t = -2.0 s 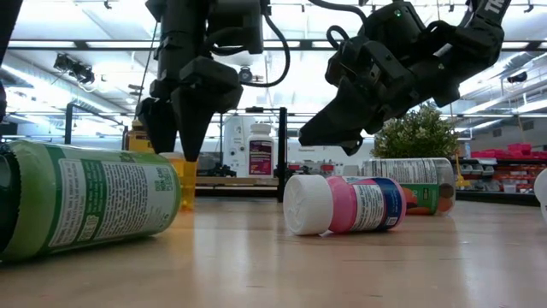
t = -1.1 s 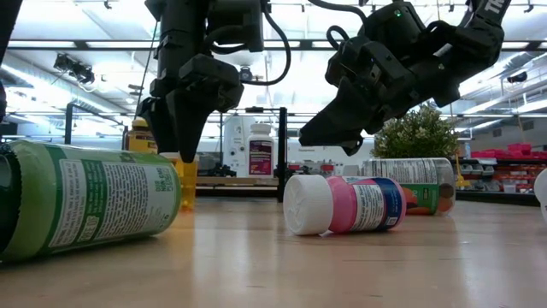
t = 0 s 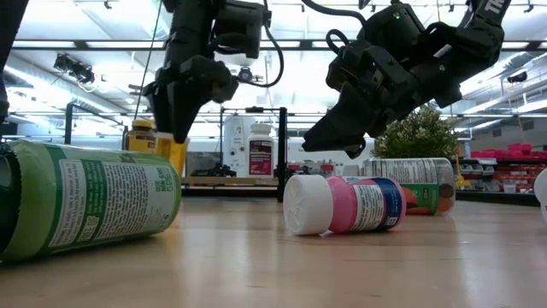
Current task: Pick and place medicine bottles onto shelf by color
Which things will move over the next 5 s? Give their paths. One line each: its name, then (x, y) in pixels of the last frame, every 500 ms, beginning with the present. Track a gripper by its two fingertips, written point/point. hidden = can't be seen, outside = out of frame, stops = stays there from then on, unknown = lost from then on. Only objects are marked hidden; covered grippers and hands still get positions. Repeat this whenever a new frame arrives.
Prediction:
orange pill bottle: (169, 160) (170, 134) (153, 133) (130, 146) (123, 146) (118, 150) (109, 156) stops
robot's left gripper: (165, 142)/(177, 141) (170, 115)/(179, 113) (157, 111)/(166, 111) (123, 135)/(133, 134) (120, 137)/(126, 137) (121, 140)/(115, 139) (110, 152)/(100, 151) (112, 151)/(98, 152) (115, 142)/(101, 142) (147, 108)/(143, 105) (140, 80)/(158, 59)
robot's right gripper: (305, 140)/(303, 148) (308, 146)/(307, 154) (310, 148)/(309, 157) (310, 148)/(309, 157) (308, 149)/(308, 158) (309, 150)/(308, 159) (309, 151)/(308, 159) (308, 151)/(308, 159) (309, 151)/(308, 159) (308, 152)/(307, 159) (311, 148)/(310, 157)

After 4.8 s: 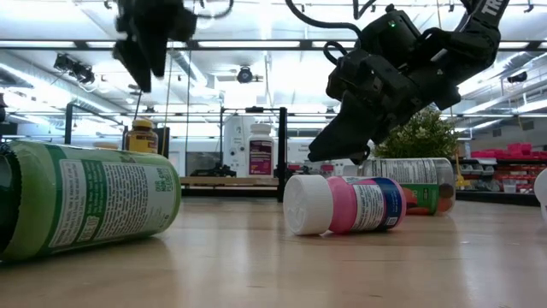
clear gummy bottle with green label: (400, 186) (400, 186) (401, 186) (411, 186) (430, 186) (437, 186) (449, 186) (460, 186) (451, 186) (437, 186) (459, 186)
robot's left gripper: (148, 91)/(160, 77) (151, 82)/(173, 58) (174, 94)/(196, 74) (177, 94)/(199, 75) (178, 94)/(200, 75) (178, 97)/(204, 78) (184, 100)/(206, 83) (182, 95)/(206, 75) (186, 91)/(214, 71) (223, 96)/(243, 83) (225, 106)/(239, 92)
robot's right gripper: (310, 150)/(309, 158) (332, 143)/(325, 155) (358, 157)/(352, 174) (368, 180)/(360, 193) (373, 196)/(370, 206) (391, 176)/(402, 189) (405, 156)/(422, 174) (411, 119)/(407, 140) (431, 119)/(440, 141) (417, 147)/(462, 164) (409, 183)/(460, 196)

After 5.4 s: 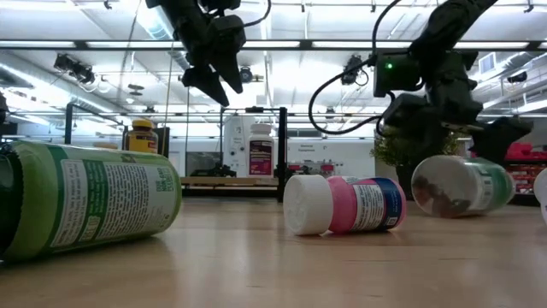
clear gummy bottle with green label: (462, 186) (447, 186) (443, 186) (438, 186) (433, 186) (428, 186) (433, 186) (456, 186) (450, 186) (445, 186) (452, 186)
robot's left gripper: (228, 104)/(240, 92) (226, 105)/(239, 93) (222, 104)/(239, 89) (220, 100)/(242, 82) (220, 99)/(242, 80) (220, 99)/(242, 79) (220, 99)/(242, 80) (219, 99)/(242, 80) (219, 99)/(242, 80) (232, 98)/(248, 80) (234, 97)/(244, 83)
robot's right gripper: (434, 172)/(489, 184) (463, 147)/(502, 168) (489, 138)/(527, 161) (458, 161)/(487, 188) (352, 137)/(365, 169) (396, 133)/(415, 157) (382, 158)/(404, 186) (383, 191)/(407, 212) (407, 155)/(432, 176) (429, 134)/(479, 149) (411, 175)/(468, 181)

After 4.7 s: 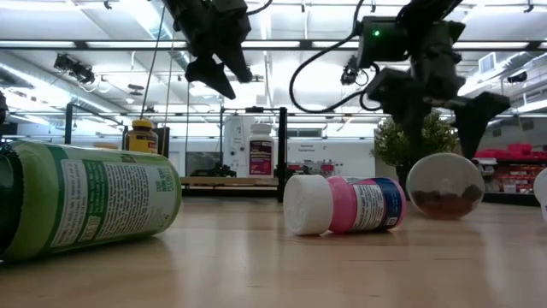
clear gummy bottle with green label: (444, 186) (456, 186) (468, 186) (465, 186) (358, 155) (274, 108) (244, 100) (217, 118) (189, 135) stops
robot's left gripper: (234, 97)/(246, 81) (235, 97)/(243, 83) (227, 101)/(238, 86) (225, 101)/(240, 85) (183, 89)/(204, 71) (155, 68)/(180, 48) (147, 66)/(173, 46) (127, 28)/(151, 8) (120, 19)/outside (122, 18)/outside (124, 17)/outside
robot's right gripper: (414, 150)/(467, 161) (404, 183)/(462, 190) (402, 189)/(447, 198) (410, 189)/(438, 199) (298, 134)/(313, 154) (256, 74)/(266, 85) (238, 45)/(248, 59) (193, 80)/(205, 89) (177, 108)/(190, 114) (175, 102)/(189, 107) (178, 115)/(195, 120)

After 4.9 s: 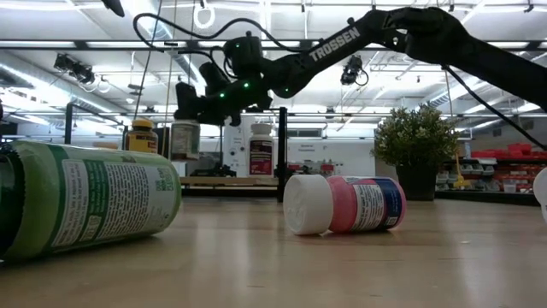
clear gummy bottle with green label: (185, 136) (188, 137) (186, 142) (185, 147) stops
robot's left gripper: (123, 17)/outside (124, 17)/outside (124, 17)/outside (121, 14)/outside (120, 14)/outside (129, 20)/outside (137, 23)/(165, 1) (136, 23)/(164, 2) (133, 25)/(161, 4) stops
robot's right gripper: (176, 113)/(192, 118) (180, 115)/(198, 122) (178, 119)/(195, 125) (175, 131)/(195, 136) (172, 125)/(192, 128) (183, 106)/(203, 111) (191, 126)/(211, 132) (191, 137)/(209, 143) (191, 132)/(209, 139) (187, 138)/(202, 144) (187, 128)/(192, 131)

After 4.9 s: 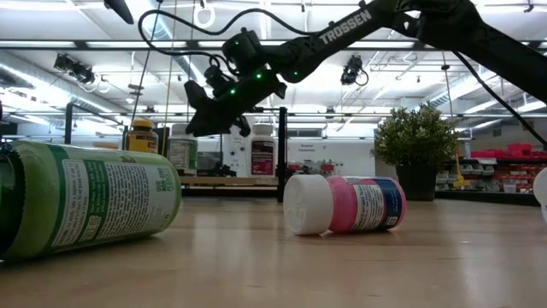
robot's left gripper: (133, 25)/(160, 4) (133, 25)/(160, 4) (131, 23)/(158, 2) outside (39, 39)/(67, 33) (31, 119)/(46, 119) (16, 154)/(37, 155) (8, 188)/(32, 191) (27, 189)/(49, 192) (31, 189)/(48, 191) (32, 189)/(43, 191)
robot's right gripper: (186, 129)/(193, 132) (188, 123)/(190, 124) (182, 116)/(183, 117) (175, 111)/(177, 114) (218, 69)/(219, 80) (264, 51)/(263, 63) (266, 49)/(265, 62) stops

